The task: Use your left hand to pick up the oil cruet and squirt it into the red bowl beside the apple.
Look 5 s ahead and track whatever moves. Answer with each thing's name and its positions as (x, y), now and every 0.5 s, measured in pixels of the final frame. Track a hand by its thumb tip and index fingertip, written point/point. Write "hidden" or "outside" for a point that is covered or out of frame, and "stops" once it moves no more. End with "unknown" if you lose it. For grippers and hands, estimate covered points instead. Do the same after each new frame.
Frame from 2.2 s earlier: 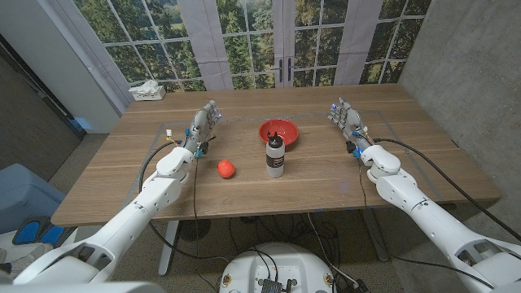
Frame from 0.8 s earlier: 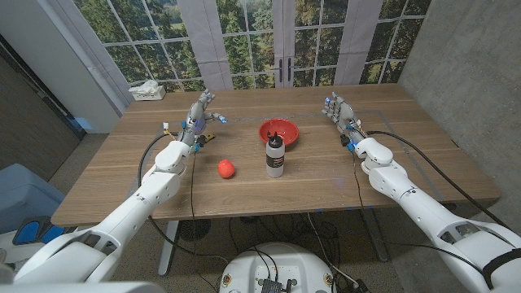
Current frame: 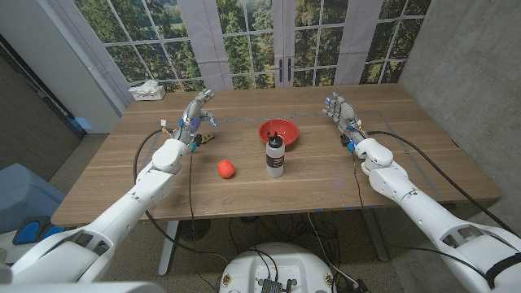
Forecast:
left robot hand: (216, 125)/(210, 90) (217, 125)/(215, 89) (219, 129)/(219, 95) (222, 134)/(223, 101) (224, 140)/(226, 107) (226, 146)/(229, 112) (228, 152)/(232, 118) (230, 158)/(235, 124) (232, 161)/(239, 129) (235, 163)/(246, 134) (240, 165)/(254, 141)
right robot hand: (335, 93)/(327, 100) (335, 93)/(327, 100) (335, 93)/(328, 101) (336, 94)/(329, 101) (337, 95)/(329, 102) (338, 96)/(330, 103) (338, 97)/(330, 104) (338, 98)/(330, 105) (339, 100)/(331, 107) (342, 102)/(334, 108) (347, 105)/(338, 110)

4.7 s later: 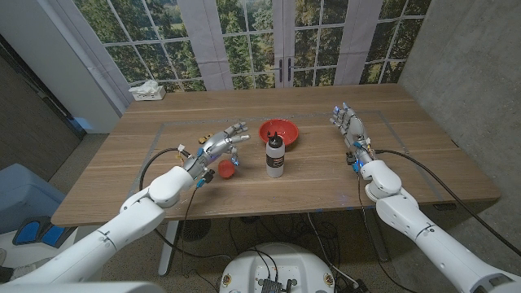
translucent squeeze bottle with black cap: (275, 156) (275, 156) (275, 156) (275, 156) (275, 156) (275, 156) (276, 156) (278, 155) (279, 155) (274, 149) (266, 142)
left robot hand: (237, 164)/(249, 137) (242, 165)/(257, 144) (247, 168)/(265, 150) (250, 170)/(268, 155) (252, 173)/(272, 160) (257, 174)/(277, 162) (262, 174)/(280, 164) (265, 174)/(284, 164) (267, 174)/(285, 163) (263, 169)/(281, 156) (254, 163)/(272, 148)
right robot hand: (344, 103)/(335, 109) (348, 106)/(339, 111) (353, 108)/(344, 113) (357, 109)/(347, 113) (359, 110)/(349, 114) (362, 110)/(353, 115) (365, 112)/(355, 116) (367, 113)/(357, 118) (368, 114)/(357, 119) (366, 114)/(356, 118) (364, 113)/(354, 117)

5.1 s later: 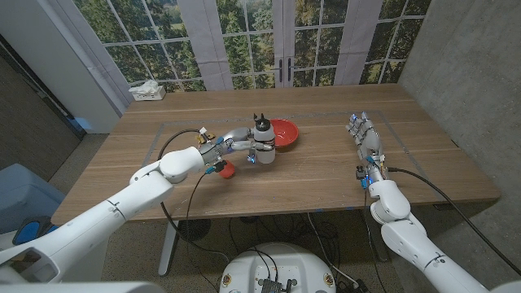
translucent squeeze bottle with black cap: (265, 141) (254, 135) (243, 131) (228, 125) (215, 118) (210, 112) (212, 106) (214, 99) (218, 94) (224, 89) (229, 85)
left robot hand: (253, 162)/(271, 147) (246, 157)/(261, 142) (236, 154)/(251, 139) (224, 149)/(238, 134) (210, 144)/(225, 128) (201, 140)/(220, 123) (201, 131)/(220, 116) (200, 122)/(220, 110) (203, 114)/(223, 104) (208, 105)/(227, 98) (213, 99)/(232, 93)
right robot hand: (364, 112)/(353, 116) (360, 110)/(350, 114) (357, 110)/(346, 114) (353, 108)/(342, 112) (352, 107)/(341, 112) (350, 108)/(339, 112) (344, 107)/(333, 111) (339, 106)/(326, 110) (335, 104)/(321, 108) stops

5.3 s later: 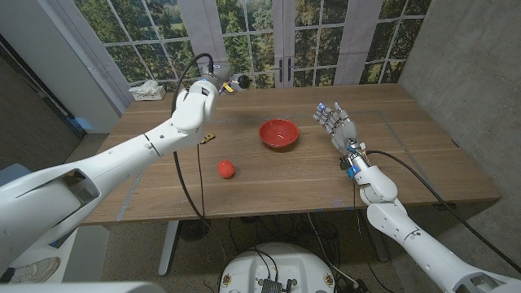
translucent squeeze bottle with black cap: (231, 83) (235, 82) (241, 84) (244, 86) (244, 87) (245, 88) (244, 88) (245, 88) stops
left robot hand: (216, 96)/(235, 91) (220, 91)/(239, 91) (224, 85)/(242, 93) (226, 81)/(243, 95) (229, 80)/(242, 96) (232, 80)/(242, 97) (231, 79)/(241, 97) (232, 80)/(242, 96) (234, 81)/(243, 96) stops

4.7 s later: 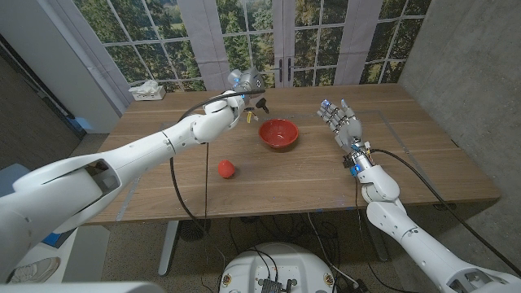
left robot hand: (236, 80)/(245, 97) (238, 80)/(246, 97) (240, 77)/(247, 96) (242, 74)/(247, 94) stops

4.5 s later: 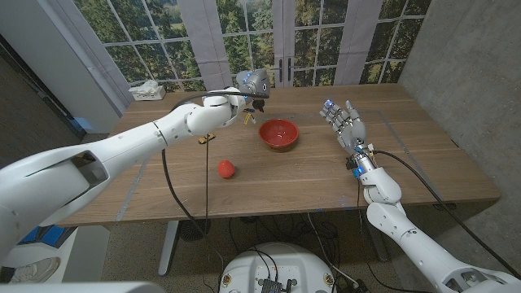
translucent squeeze bottle with black cap: (251, 90) (250, 89) (249, 87) (249, 86) (249, 85) (249, 85) (246, 87) (242, 93) (240, 103) (241, 118) (244, 127)
left robot hand: (247, 74)/(247, 94) (245, 73)/(247, 93) (243, 72)/(246, 93) (240, 72)/(246, 92) (236, 74)/(246, 91) (233, 82)/(248, 93) (229, 91)/(247, 97) (225, 104)/(245, 104) (222, 117)/(241, 114) (222, 127)/(239, 125) (226, 138)/(244, 133)
right robot hand: (348, 101)/(328, 101) (346, 100)/(327, 100) (344, 99)/(326, 100) (342, 98)/(324, 99) (340, 97)/(322, 98) (337, 96)/(320, 98) (335, 96)/(318, 98) (331, 95)/(314, 97) (327, 93)/(311, 96) (324, 92)/(309, 95) (322, 92)/(308, 95)

